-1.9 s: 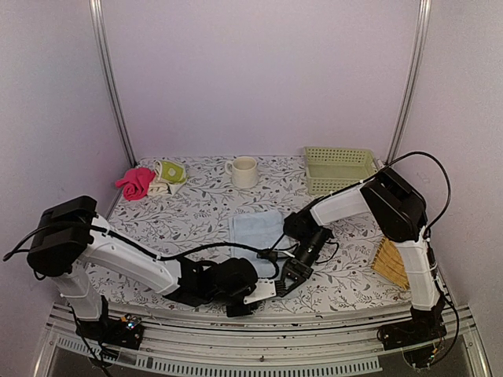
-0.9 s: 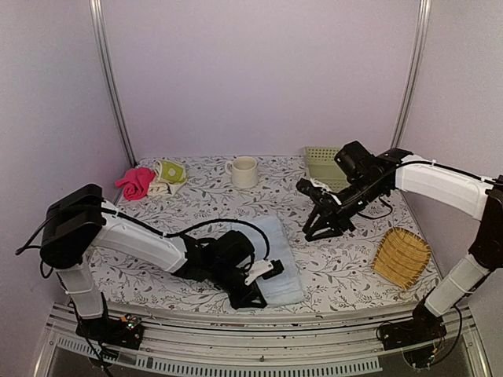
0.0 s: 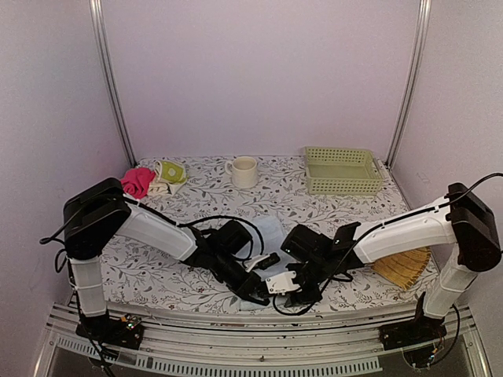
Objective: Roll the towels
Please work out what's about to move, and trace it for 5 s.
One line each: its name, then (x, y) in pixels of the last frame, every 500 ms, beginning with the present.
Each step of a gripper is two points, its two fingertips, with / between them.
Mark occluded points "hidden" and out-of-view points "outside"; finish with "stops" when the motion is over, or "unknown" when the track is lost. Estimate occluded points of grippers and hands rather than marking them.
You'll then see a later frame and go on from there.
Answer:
robot's left gripper: (266, 302)/(267, 302) (255, 292)/(259, 296) (238, 290)/(242, 300) (263, 297)/(265, 310) (266, 304)/(267, 308) (267, 306)/(267, 308) (266, 301)/(267, 303) (270, 292)/(270, 293) (272, 291)/(273, 292) (271, 290)/(272, 291) (268, 287)/(270, 289)
robot's right gripper: (286, 306)/(282, 293) (282, 307)/(281, 305) (279, 306)/(279, 304) (281, 306)/(280, 305) (282, 306)/(281, 305) (283, 277)/(282, 274) (276, 271)/(277, 268) (300, 212)/(298, 203) (301, 281)/(296, 265) (284, 296)/(279, 281) (280, 289)/(279, 286)

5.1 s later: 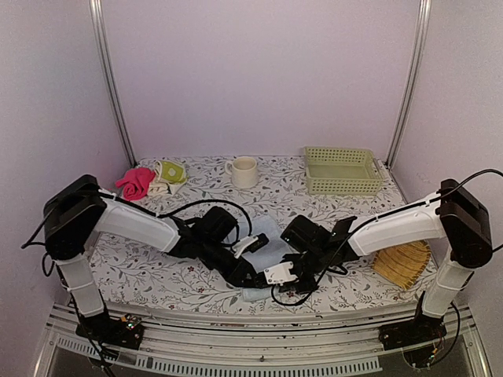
light blue towel: (265, 259) (263, 265) (263, 263) (263, 263) (264, 262) (264, 261) (264, 259) (264, 260) (263, 264) (262, 268) (265, 270)
robot's left gripper: (256, 281)/(261, 285) (239, 263)/(247, 273) (242, 282)/(249, 295) (266, 288)/(271, 302) (269, 293)/(270, 297) (268, 284)/(269, 287) (263, 282)/(265, 284) (261, 282)/(262, 283) (231, 269)/(235, 274) (230, 284)/(239, 300) (262, 284)/(267, 302)
robot's right gripper: (280, 291)/(279, 288) (276, 295)/(275, 294) (276, 295)/(276, 294) (277, 295)/(276, 294) (279, 294)/(278, 292) (307, 253)/(305, 241) (286, 289)/(282, 273) (273, 286)/(272, 281) (272, 296)/(271, 293) stops

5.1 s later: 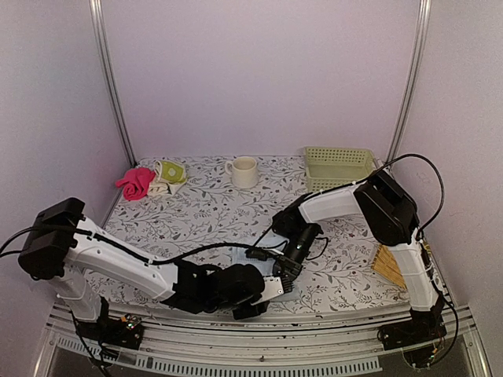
light blue towel: (265, 270) (266, 269) (274, 271) (279, 273) (277, 274) (274, 274) (271, 273) (270, 273) (271, 272) (273, 272) (277, 273)
robot's left gripper: (263, 284)/(267, 302) (266, 292)/(267, 298) (279, 290)/(280, 293) (279, 292)/(281, 293) (278, 294)/(280, 295) (266, 289)/(271, 292) (247, 290)/(252, 304) (264, 281)/(267, 300) (266, 285)/(267, 293) (267, 287)/(268, 294) (277, 291)/(278, 296)
robot's right gripper: (274, 296)/(274, 295) (274, 295)/(275, 294) (312, 215)/(312, 204) (313, 277)/(310, 260) (295, 300)/(291, 285) (287, 293)/(286, 290) (282, 286)/(282, 285) (282, 285)/(282, 285) (285, 280)/(284, 277) (287, 270)/(288, 268) (285, 245)/(287, 242)

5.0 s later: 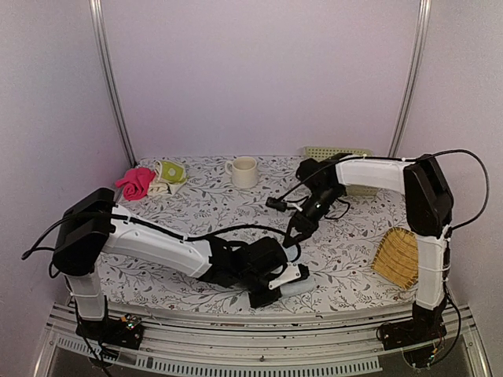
robot's left gripper: (277, 291)/(278, 296) (282, 285)/(284, 287) (282, 287)/(284, 288) (277, 284)/(282, 286) (246, 276)/(253, 290) (271, 288)/(275, 305) (270, 287)/(272, 296) (271, 276)/(273, 280) (274, 272)/(276, 274) (277, 274)/(278, 275) (258, 266)/(267, 273)
robot's right gripper: (285, 245)/(287, 242) (317, 240)/(314, 225) (304, 292)/(299, 272) (293, 287)/(291, 280) (289, 295)/(287, 291) (287, 294)/(286, 292) (288, 294)/(287, 290) (308, 236)/(305, 224) (311, 270)/(308, 255) (290, 284)/(287, 266) (282, 281)/(281, 275)

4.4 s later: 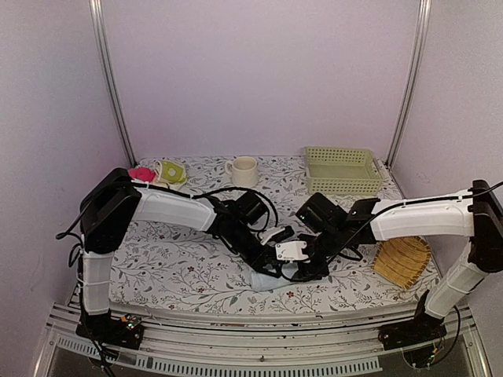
light blue towel: (283, 273) (280, 273) (278, 275) (279, 278) (282, 279) (285, 280) (285, 278) (284, 276) (284, 276) (283, 275) (287, 254)
robot's left gripper: (277, 274)/(278, 275) (266, 268)/(273, 273) (231, 274)/(242, 289) (259, 275)/(265, 295) (266, 281)/(269, 294) (269, 282)/(271, 291) (274, 281)/(276, 288) (273, 280)/(276, 284) (273, 280)/(276, 284) (263, 269)/(269, 278) (219, 215)/(229, 222)
robot's right gripper: (292, 281)/(289, 263) (283, 280)/(282, 274) (282, 279)/(281, 275) (284, 287)/(283, 284) (287, 286)/(286, 283) (311, 245)/(309, 237) (325, 264)/(323, 250) (308, 283)/(305, 264) (295, 284)/(291, 264) (290, 276)/(288, 268) (296, 256)/(296, 248)

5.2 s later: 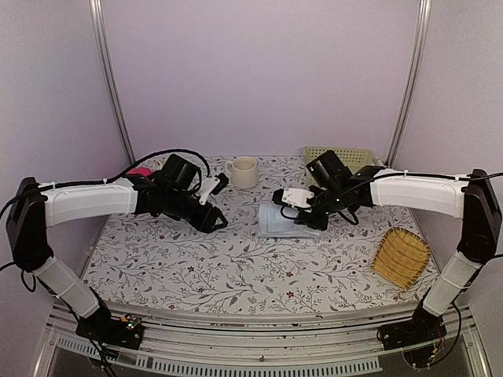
light blue towel: (289, 220) (317, 179) (336, 154) (332, 160) (326, 163) (322, 165) (320, 167) (317, 168) stops
robot's left gripper: (216, 217)/(226, 224) (215, 214)/(226, 221) (216, 215)/(227, 222) (218, 217)/(228, 223) (219, 217)/(228, 224) (219, 218)/(229, 224) (219, 219)/(229, 225) (219, 220)/(229, 226) (219, 219)/(229, 226) (205, 208)/(219, 215) (157, 168)/(170, 167)
robot's right gripper: (297, 221)/(299, 214) (325, 157)/(329, 153) (339, 157)/(344, 154) (335, 164)/(341, 163) (327, 172)/(332, 172) (320, 173)/(325, 173) (312, 176)/(321, 178) (312, 174)/(326, 178) (313, 169)/(329, 173) (332, 140)/(352, 140) (344, 198)/(355, 183)

